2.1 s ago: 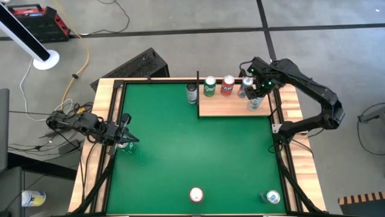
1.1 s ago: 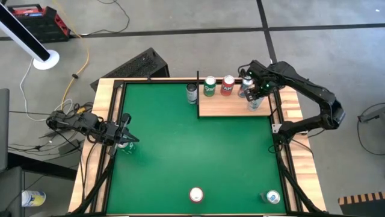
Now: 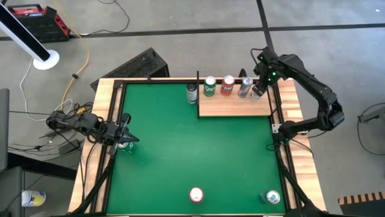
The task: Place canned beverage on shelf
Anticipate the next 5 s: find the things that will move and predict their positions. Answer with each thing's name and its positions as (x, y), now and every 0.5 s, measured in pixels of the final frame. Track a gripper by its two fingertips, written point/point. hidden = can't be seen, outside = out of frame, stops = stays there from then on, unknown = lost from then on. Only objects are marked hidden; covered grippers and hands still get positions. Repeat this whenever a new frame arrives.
robot's right gripper: (258, 89)/(265, 82) (257, 88)/(265, 81) (258, 90)/(268, 82) (259, 88)/(269, 80) (252, 94)/(260, 86) (258, 98)/(258, 97) (260, 93)/(261, 93) (263, 91)/(263, 91) stops

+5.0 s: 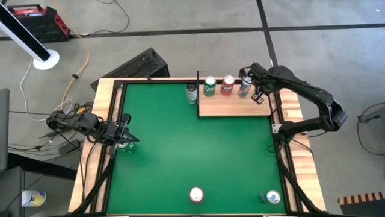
green soda can: (126, 146) (126, 146) (126, 146) (126, 146) (126, 146) (126, 146) hidden hidden (173, 151) (186, 151) (187, 151)
robot's left gripper: (139, 141)/(139, 141) (139, 140)/(139, 140) (139, 136)/(139, 136) (129, 128)/(131, 133) (122, 136)/(130, 146) (124, 135)/(131, 146) (121, 140)/(129, 151) (131, 144)/(135, 154) (170, 141)/(170, 153) (185, 144)/(179, 155) (184, 145)/(177, 157)
robot's right gripper: (266, 90)/(266, 89) (251, 106)/(251, 106) (236, 129)/(236, 129) (236, 128)/(236, 127) (236, 128)/(236, 127) (236, 128)/(236, 127) (236, 128)/(236, 127) (236, 128)/(236, 128) (236, 129)/(236, 128) (236, 133)/(236, 133) (236, 135)/(237, 135)

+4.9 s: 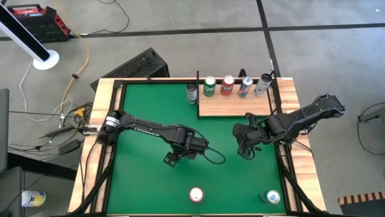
green soda can: (188, 151) (183, 152) (179, 154) (179, 153) (179, 153) (179, 153) (179, 152) stops
robot's left gripper: (184, 145)/(177, 156) (183, 142)/(176, 157) (179, 144)/(182, 160) (177, 140)/(184, 155) (178, 143)/(186, 157) (178, 146)/(187, 160) (178, 144)/(187, 157) (183, 142)/(186, 148) (190, 138)/(192, 143) (177, 136)/(183, 148) (175, 138)/(187, 150)
robot's right gripper: (236, 135)/(237, 135) (236, 135)/(236, 135) (236, 135)/(236, 135) (236, 135)/(236, 135) (237, 135)/(237, 134) (238, 135)/(239, 134) (240, 137)/(240, 137) (240, 140)/(240, 140) (241, 141)/(241, 141) (242, 141)/(242, 140) (247, 139)/(247, 139)

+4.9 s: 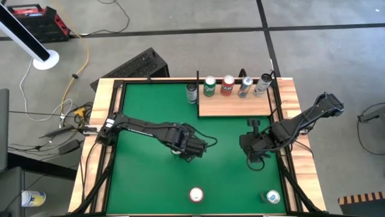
green soda can: (177, 150) (177, 150) (178, 151) (182, 148) hidden hidden (202, 142) stops
robot's left gripper: (174, 138)/(186, 150) (173, 141)/(186, 151) (174, 145)/(186, 155) (179, 144)/(187, 153) (196, 135)/(202, 145) (202, 133)/(204, 144) (202, 136)/(202, 147) (204, 134)/(204, 150) (181, 130)/(181, 146) (171, 128)/(172, 144) (167, 129)/(166, 144)
robot's right gripper: (245, 140)/(245, 139) (251, 138)/(250, 138) (253, 138)/(253, 138) (253, 138)/(253, 138) (250, 139)/(250, 139) (239, 144)/(239, 143) (235, 143)/(235, 143) (234, 143)/(234, 143) (231, 144)/(231, 142) (216, 142)/(217, 133) (204, 147)/(205, 133)

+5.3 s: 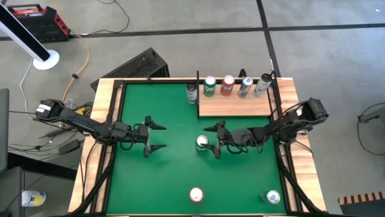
green soda can: (202, 143) (202, 143) (202, 142) (203, 139) (207, 124) (208, 109) (210, 104) stops
robot's right gripper: (200, 144)/(203, 130) (200, 146)/(203, 132) (200, 147)/(203, 133) (198, 145)/(200, 134) (203, 128)/(207, 116) (205, 112)/(208, 101) (207, 106)/(210, 96) (206, 106)/(211, 93) (205, 104)/(210, 90) (206, 167)/(201, 149) (196, 197)/(193, 178)

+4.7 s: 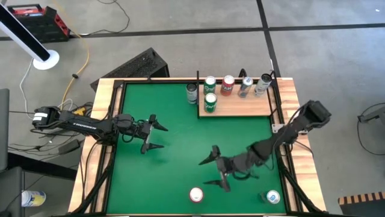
red soda can: (196, 194) (196, 194) (196, 194) (196, 194) (199, 188) (202, 182) (225, 142) (237, 115) (233, 107) (228, 104) (227, 103)
robot's left gripper: (168, 131)/(164, 146) (168, 133)/(163, 148) (168, 134)/(163, 148) (168, 134)/(163, 148) (168, 134)/(163, 148) (168, 134)/(164, 148) (168, 127)/(167, 141) (168, 124)/(167, 139) stops
robot's right gripper: (203, 183)/(199, 164) (195, 203)/(193, 183) (194, 202)/(195, 183) (195, 202)/(196, 183) (193, 202)/(194, 184) (198, 188)/(201, 173) (223, 144)/(228, 130) (233, 118)/(238, 107) (230, 109)/(234, 99) (226, 106)/(229, 97) (225, 105)/(229, 94)

